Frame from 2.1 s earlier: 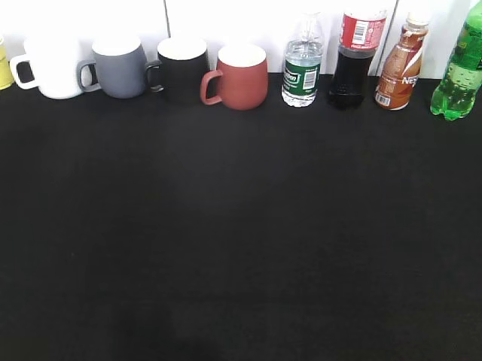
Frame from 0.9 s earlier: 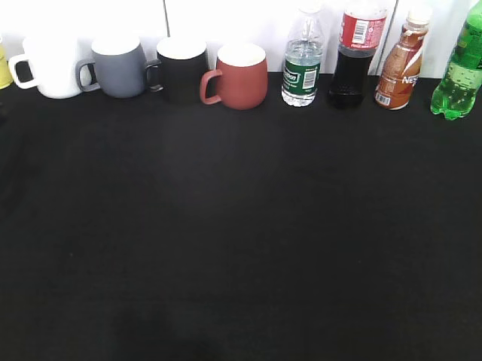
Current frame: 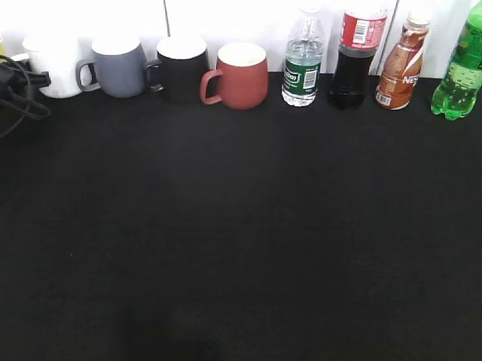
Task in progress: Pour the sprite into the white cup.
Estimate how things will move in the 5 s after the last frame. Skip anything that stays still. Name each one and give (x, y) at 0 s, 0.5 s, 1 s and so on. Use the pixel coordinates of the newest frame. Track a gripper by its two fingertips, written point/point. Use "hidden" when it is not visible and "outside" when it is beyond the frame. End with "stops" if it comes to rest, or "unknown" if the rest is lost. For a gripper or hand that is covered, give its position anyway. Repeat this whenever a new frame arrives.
white mug: (50, 67) (51, 68) (30, 18) (147, 80) (197, 101) (200, 103) (204, 120) (208, 138) (211, 152) (213, 161) (213, 167)
green Sprite bottle: (463, 63) (463, 63) (463, 63) (463, 63) (463, 63) (465, 63) (409, 67) (350, 71) (314, 76) (312, 79) (308, 78)
robot's left gripper: (10, 70)/(28, 68) (18, 64)/(23, 63) outside (105, 51)/(110, 52) (165, 69)/(169, 71) (164, 69)/(169, 71) (164, 69)/(169, 71) (182, 96)/(186, 99) (181, 119)/(185, 121) (185, 127)/(189, 129) (186, 128)/(189, 130)
robot's right gripper: outside outside outside outside (463, 93)/outside (442, 74)/(480, 78) (450, 67)/(476, 67) (331, 82)/(355, 54) (338, 84)/(348, 49) (344, 77)/(349, 43) (339, 63)/(342, 30)

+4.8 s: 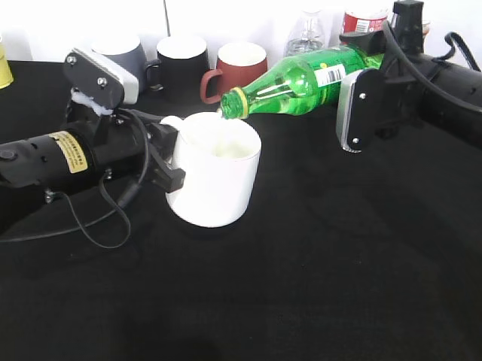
white mug: (213, 168) (212, 164) (211, 156) (152, 86) (8, 73) (20, 71) (33, 69) (45, 68) stops
green Sprite bottle: (310, 79) (306, 77) (302, 68) (353, 30) (377, 29) (410, 34) (444, 39) (478, 45) (470, 55) (464, 60) (462, 60)
robot's left gripper: (186, 128)/(189, 130) (183, 122)/(187, 124) (182, 117)/(186, 119) (112, 52)/(116, 53) outside (4, 60)/(7, 60) (11, 71)/(25, 69) outside (40, 46)/(60, 48) (40, 46)/(60, 48) outside/(41, 171)
robot's right gripper: (343, 71)/(347, 38) (337, 64)/(339, 31) (333, 68)/(339, 35) (319, 34)/(346, 22) (342, 29)/(370, 24) (355, 29)/(383, 27) (356, 30)/(384, 28) (471, 25)/outside (449, 69)/(471, 71) (442, 86)/(480, 89) outside

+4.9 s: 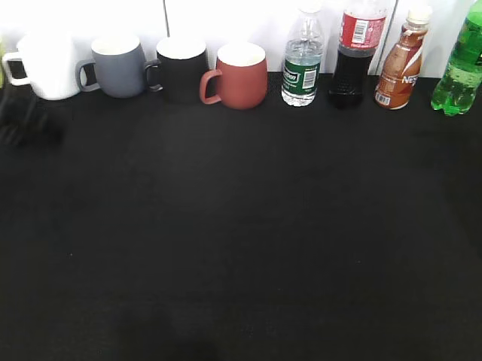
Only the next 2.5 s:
robot's left gripper: (17, 127)/(58, 133) outside outside stops

